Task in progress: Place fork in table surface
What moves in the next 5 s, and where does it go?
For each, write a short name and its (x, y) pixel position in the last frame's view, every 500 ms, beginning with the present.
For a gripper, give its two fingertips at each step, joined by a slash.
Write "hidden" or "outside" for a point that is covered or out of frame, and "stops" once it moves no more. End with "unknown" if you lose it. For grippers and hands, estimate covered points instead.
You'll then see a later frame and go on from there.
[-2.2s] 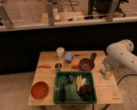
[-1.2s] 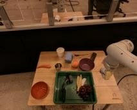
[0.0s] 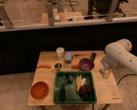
robot's right gripper: (105, 79)/(101, 64) (97, 69)/(93, 55) (90, 59)/(87, 47) (89, 58)/(86, 45) (89, 57)/(87, 45) (88, 55)/(87, 43) (87, 55)/(87, 43) (86, 56)/(86, 44) (85, 56)/(85, 45) (84, 57)/(85, 46) (83, 57)/(84, 46)

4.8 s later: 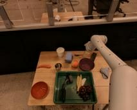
purple saucepan with dark handle: (88, 63) (88, 63) (88, 63) (88, 63) (88, 63) (89, 64) (89, 64) (89, 64) (93, 64) stops
robot's right gripper: (84, 57)/(85, 46) (82, 57)/(83, 46) (81, 58)/(82, 47) (81, 59)/(81, 49) (81, 60)/(82, 50) (83, 62)/(84, 51) (83, 62)/(84, 52) (83, 62)/(84, 52) (83, 62)/(84, 52) (82, 62)/(83, 52) (83, 62)/(84, 53)

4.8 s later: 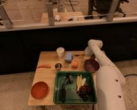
robot's right gripper: (83, 62)/(84, 52) (83, 61)/(84, 55) (84, 58)/(84, 57) (84, 58)/(84, 57) (85, 58)/(85, 51) (84, 60)/(86, 50) (84, 60)/(85, 50) (83, 60)/(85, 51) (84, 59)/(84, 53) (84, 59)/(84, 55) (84, 57)/(85, 54)

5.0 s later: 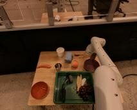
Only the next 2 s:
robot's right gripper: (84, 57)/(85, 54) (84, 58)/(85, 51) (83, 59)/(84, 51) (82, 59)/(83, 51) (81, 60)/(82, 52)

